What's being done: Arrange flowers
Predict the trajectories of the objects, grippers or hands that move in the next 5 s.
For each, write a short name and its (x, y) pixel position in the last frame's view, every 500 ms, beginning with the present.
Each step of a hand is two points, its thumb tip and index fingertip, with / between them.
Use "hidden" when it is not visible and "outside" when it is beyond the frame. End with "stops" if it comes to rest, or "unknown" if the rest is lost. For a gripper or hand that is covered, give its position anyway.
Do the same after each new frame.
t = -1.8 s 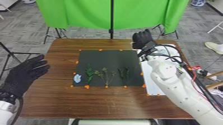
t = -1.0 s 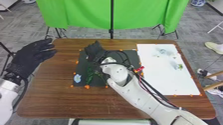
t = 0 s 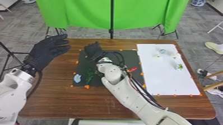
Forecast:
white flower with green base: (179, 67) (179, 67) (179, 67) (179, 67) (179, 67) (179, 67) (175, 66) (161, 63) (130, 60) (100, 57) (97, 62)
left hand: (66, 36)/(68, 42) (67, 36)/(69, 42) (63, 36)/(65, 42) (56, 43)/(59, 49) (52, 48)/(55, 53) (51, 48)/(54, 53) (46, 48)/(49, 54) (40, 51)/(43, 57) (41, 52)/(44, 58) (41, 54)/(45, 59) (43, 54)/(47, 60)
right hand: (88, 60)/(86, 54) (89, 60)/(85, 51) (88, 59)/(85, 48) (124, 42)/(125, 33) (183, 58)/(187, 50) (179, 69)/(182, 61) (174, 69)/(177, 64) (161, 67)/(163, 62) (133, 63)/(132, 58) (104, 60)/(101, 53) (100, 65)/(97, 59)

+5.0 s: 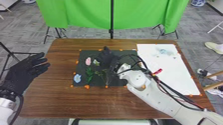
white flower with green base: (97, 62) (97, 63) (97, 64) (98, 67) stops
white flower with yellow centre: (158, 57) (158, 57) (158, 57) (158, 57) hidden (158, 57) (158, 57) (158, 57) (141, 56) (121, 59) (111, 65)
right hand: (100, 66)/(97, 59) (100, 66)/(97, 60) (101, 66)/(97, 59) (102, 66)/(99, 57) (126, 55)/(124, 43) (160, 55)/(161, 44) (161, 61)/(162, 52) (159, 60)/(160, 53) (144, 59)/(144, 53) (125, 62)/(123, 55) (115, 67)/(112, 60)

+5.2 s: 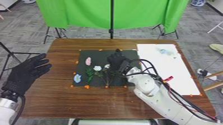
white flower with yellow centre: (108, 66) (109, 67) (110, 71) stops
large cream flower: (174, 56) (174, 56) (174, 56) (174, 56) (174, 56) (170, 55) (160, 50) (140, 47) (125, 57) (123, 60) (123, 61)
right hand: (111, 68)/(108, 61) (112, 69)/(110, 61) (118, 66)/(114, 57) (139, 58)/(138, 46) (175, 57)/(178, 46) (171, 58)/(174, 51) (162, 54)/(164, 48) (143, 53)/(143, 46) (128, 62)/(126, 54) (126, 65)/(125, 57) (134, 64)/(131, 54)

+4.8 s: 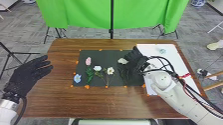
pale blue-green flower: (163, 52) (163, 52) (163, 52) (163, 52) (163, 53) (153, 59) (140, 68) (133, 73) (131, 74) (132, 73) (131, 71)
right hand: (126, 66)/(125, 57) (144, 60)/(139, 49) (154, 60)/(153, 47) (164, 59)/(166, 45) (161, 57)/(163, 51) (151, 60)/(152, 56) (139, 71)/(138, 64) (134, 75)/(132, 68) (132, 74)/(132, 66) (133, 75)/(132, 65) (131, 74)/(131, 64)

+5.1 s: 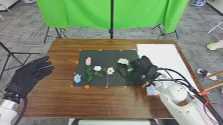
pale blue-green flower: (131, 70) (133, 70) hidden hidden hidden hidden hidden (135, 71) stops
right hand: (131, 73)/(131, 64) (132, 73)/(131, 64) (130, 76)/(124, 65) (130, 78)/(123, 65) (130, 79)/(123, 66) (130, 79)/(124, 66) (133, 79)/(128, 70) (135, 79)/(133, 74) (137, 81)/(136, 75) (131, 85)/(128, 82) (144, 76)/(144, 68)

